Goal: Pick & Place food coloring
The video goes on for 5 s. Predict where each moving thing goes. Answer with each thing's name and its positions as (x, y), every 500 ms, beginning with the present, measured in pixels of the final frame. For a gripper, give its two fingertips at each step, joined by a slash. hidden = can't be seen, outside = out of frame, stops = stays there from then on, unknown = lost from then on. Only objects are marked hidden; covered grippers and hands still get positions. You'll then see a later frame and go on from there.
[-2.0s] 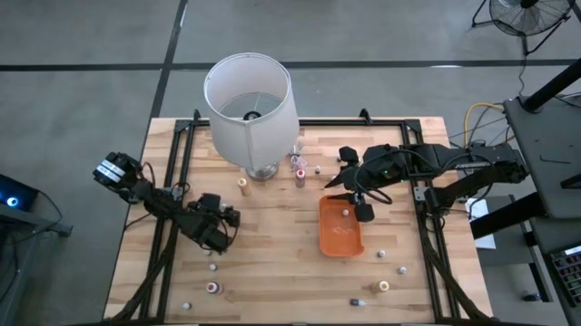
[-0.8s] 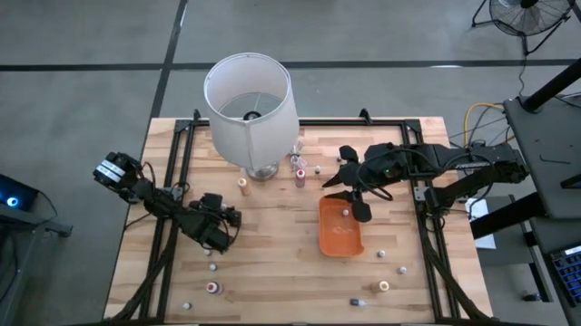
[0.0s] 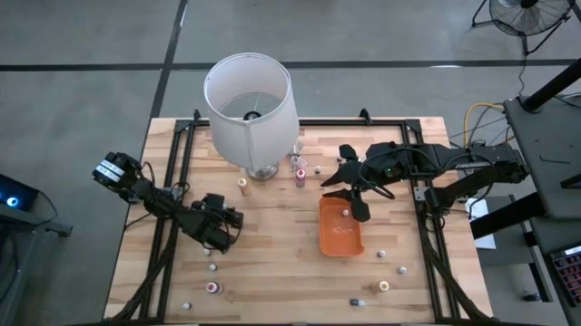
small white-capped food coloring bottle: (224, 207) hidden hidden (256, 230) (261, 237) (253, 257) (252, 258) (251, 259) (261, 259) hidden hidden
robot's left gripper: (226, 207)/(235, 209) (228, 209)/(232, 209) (240, 217)/(242, 218) (260, 230)/(262, 233) (269, 241)/(270, 244) (260, 264)/(260, 266) (258, 267)/(258, 270) (259, 265)/(259, 268) (265, 261)/(265, 264) (258, 264)/(259, 267) (256, 262)/(256, 265)
robot's right gripper: (323, 195)/(321, 187) (322, 194)/(321, 188) (323, 197)/(322, 191) (328, 205)/(324, 193) (332, 223)/(326, 210) (304, 262)/(295, 250) (283, 258)/(277, 247) (286, 258)/(280, 247) (303, 256)/(298, 246) (304, 260)/(300, 250) (306, 264)/(302, 254)

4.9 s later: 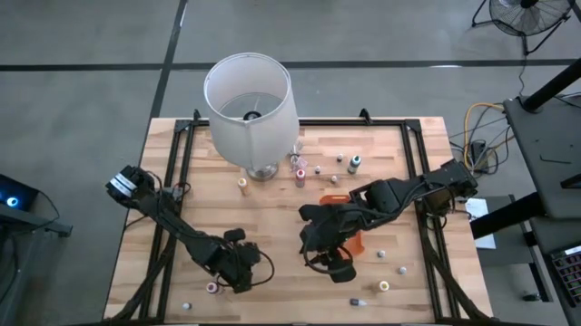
robot's left gripper: (253, 260)/(254, 263) (268, 261)/(268, 264) (285, 266)/(285, 268) (289, 257)/(290, 260) (290, 251)/(291, 258) (283, 244)/(285, 256) (273, 239)/(276, 252) (255, 232)/(259, 247) (248, 233)/(253, 247) (246, 237)/(251, 251) (245, 238)/(250, 253)
robot's right gripper: (306, 264)/(302, 254) (314, 269)/(310, 259) (320, 274)/(317, 264) (322, 272)/(319, 262) (323, 273)/(319, 260) (325, 268)/(321, 255) (323, 258)/(321, 245) (310, 256)/(308, 244) (300, 255)/(299, 245) (288, 261)/(287, 252) (288, 257)/(287, 249)

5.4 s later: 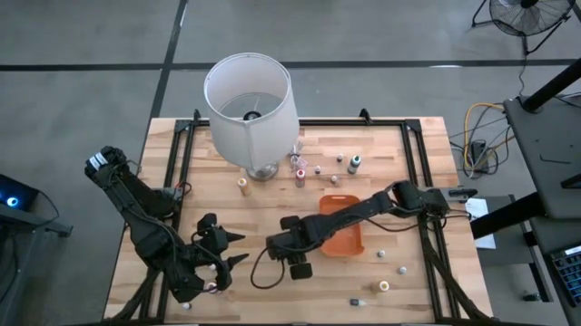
robot's right gripper: (289, 257)/(288, 249) (287, 258)/(285, 250) (289, 257)/(288, 251) (288, 256)/(287, 252) (288, 255)/(287, 252) (295, 245)/(295, 241) (325, 219)/(325, 215) (344, 211)/(345, 208) (347, 221)/(347, 218) (346, 223)/(346, 220) (344, 226)/(344, 223)

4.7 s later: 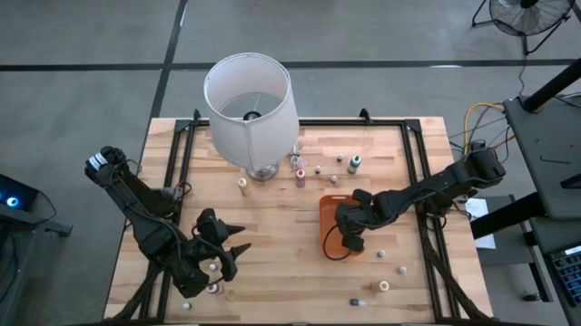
robot's left gripper: (246, 229)/(252, 242) (246, 229)/(252, 242) (246, 229)/(252, 242) (246, 229)/(252, 242) (246, 232)/(251, 245) (229, 244)/(237, 254) (202, 245)/(214, 248) (197, 248)/(209, 250) (202, 249)/(215, 250) stops
robot's right gripper: (345, 224)/(346, 221) (344, 226)/(344, 223) (347, 225)/(348, 221) (345, 226)/(348, 218) (347, 221)/(349, 212) stops

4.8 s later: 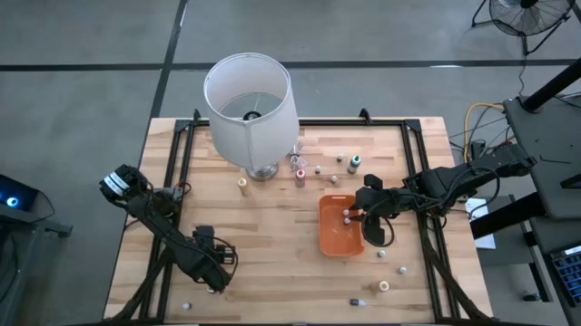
robot's left gripper: (204, 252)/(216, 253) (203, 252)/(215, 253) (203, 251)/(214, 252) (206, 251)/(210, 252) (224, 246)/(226, 247) (268, 238)/(269, 240) (295, 249)/(296, 251) (293, 259)/(294, 262) (293, 258)/(294, 263) (291, 255)/(293, 261) (270, 241)/(278, 254)

